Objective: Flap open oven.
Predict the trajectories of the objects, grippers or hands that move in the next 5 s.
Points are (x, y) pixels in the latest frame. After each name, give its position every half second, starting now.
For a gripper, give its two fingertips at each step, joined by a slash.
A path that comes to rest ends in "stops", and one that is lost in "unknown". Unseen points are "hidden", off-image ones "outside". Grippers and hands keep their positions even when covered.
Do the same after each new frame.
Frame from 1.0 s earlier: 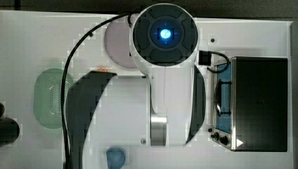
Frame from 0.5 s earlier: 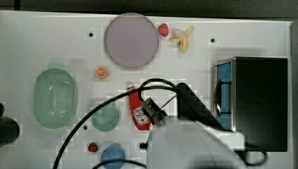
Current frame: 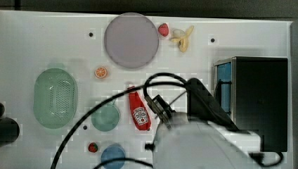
blue oven door with black handle: (223, 97) (223, 97) (223, 97) (223, 97) (223, 97) (223, 97) (223, 97) (223, 97) (223, 97) (212, 97) (201, 96)
gripper: (177, 126)/(165, 111) (171, 126)/(162, 117) (195, 120)/(185, 116) (223, 116)/(215, 112) (229, 107)/(221, 105) (232, 103)/(224, 101) (232, 103)/(224, 101) (235, 102)/(227, 102) (222, 100)/(215, 100) (207, 98)/(201, 98) (187, 97)/(182, 98)

